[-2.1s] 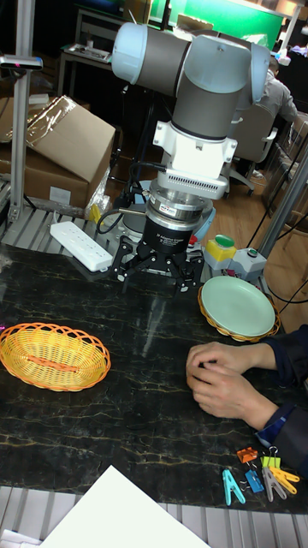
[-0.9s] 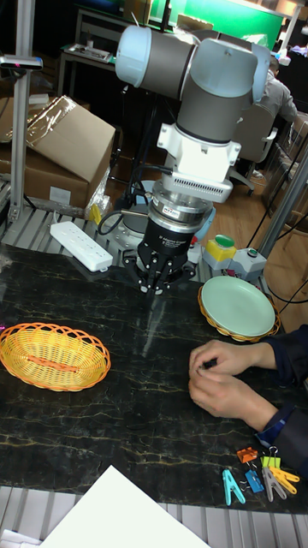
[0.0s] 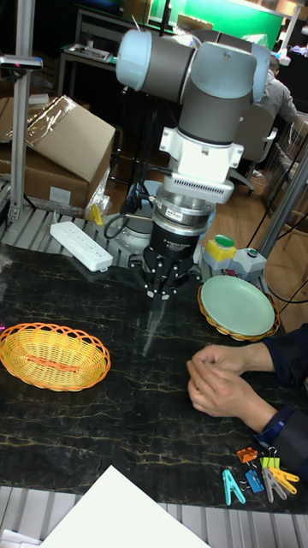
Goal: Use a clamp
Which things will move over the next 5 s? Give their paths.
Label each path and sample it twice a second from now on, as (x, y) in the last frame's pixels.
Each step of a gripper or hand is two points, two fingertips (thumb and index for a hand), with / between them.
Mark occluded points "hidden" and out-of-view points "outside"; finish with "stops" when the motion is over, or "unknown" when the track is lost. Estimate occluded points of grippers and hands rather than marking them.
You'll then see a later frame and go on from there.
small metal clip: hidden hidden hidden (163, 361) (158, 350) (159, 348) (161, 350) (157, 350) (151, 349) (145, 348) (141, 343)
yellow and orange oval wicker basket: (54, 357) (54, 357) (54, 357) (54, 357) (54, 357) (54, 357) (54, 357) (54, 357) (54, 357) (54, 357) (71, 362)
black two-finger gripper: (154, 310)/(157, 311) (153, 314)/(166, 317) (152, 318)/(176, 323) (152, 324)/(184, 331) (156, 339)/(188, 344) (153, 345)/(182, 348) (149, 347)/(174, 350) (150, 347)/(167, 349) (148, 344)/(159, 345) (146, 340)/(150, 342) (143, 336)/(147, 337)
hand on the left: (205, 363)/(194, 366) (191, 366)/(183, 366) (177, 369)/(171, 366) (165, 369)/(161, 364) (159, 358)/(155, 353) (159, 357)/(154, 353) (160, 359)/(155, 356) (168, 361)/(162, 359) (186, 361)/(181, 365) (204, 361)/(199, 371) (174, 369)/(167, 368)
hand on the right: (207, 365)/(194, 360) (206, 366)/(194, 365) (204, 368)/(194, 371) (203, 370)/(193, 375) (203, 370)/(193, 374) (203, 370)/(193, 374) (203, 369)/(193, 374) (204, 369)/(194, 374) (206, 369)/(195, 374) stops

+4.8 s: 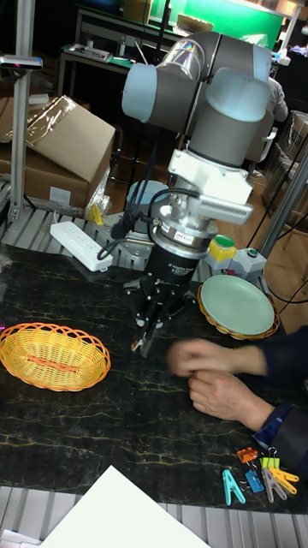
small metal clip: (139, 344) (145, 341) (146, 336) (144, 330) (132, 339) (140, 345) (150, 352) (148, 353) (137, 351) (130, 348) (124, 346)
yellow and orange oval wicker basket: (54, 357) (97, 369) (127, 372) (154, 373) (164, 374) (156, 363) (146, 350) (143, 341) (143, 335) (144, 334) (145, 333)
black two-finger gripper: (141, 338)/(145, 339) (147, 333)/(151, 334) (148, 328)/(152, 329) (147, 324)/(151, 323) (134, 332)/(139, 332) (142, 339)/(146, 338) (151, 347)/(155, 345) (148, 349)/(152, 346) (137, 347)/(140, 343) (130, 345)/(134, 341) (124, 342)/(128, 339)
hand on the left: (180, 367)/(173, 370) (164, 371)/(158, 364) (178, 369)/(172, 364) (200, 364)/(193, 365) (206, 369)/(201, 372) (201, 366)/(195, 362) (194, 362)/(187, 350) (190, 358)/(184, 345) (189, 354)/(185, 344) (190, 353)/(187, 343) (191, 352)/(189, 343)
hand on the right: (206, 372)/(194, 376) (211, 369)/(198, 376) (219, 362)/(209, 369) (228, 354)/(221, 360) (232, 350)/(225, 356) (230, 350)/(223, 357) (227, 350)/(220, 359) (226, 351)/(219, 359) (224, 351)/(218, 359) stops

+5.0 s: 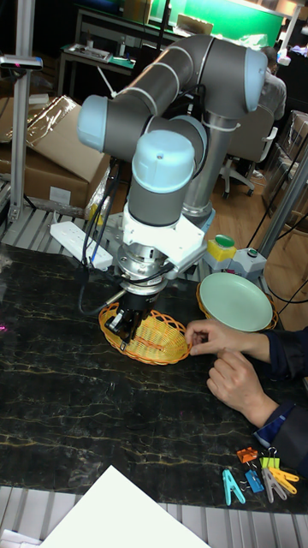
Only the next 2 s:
black two-finger gripper: (124, 342)/(128, 339) (124, 346)/(131, 339) (123, 354)/(137, 340) (118, 352)/(139, 335) (118, 337)/(137, 326)

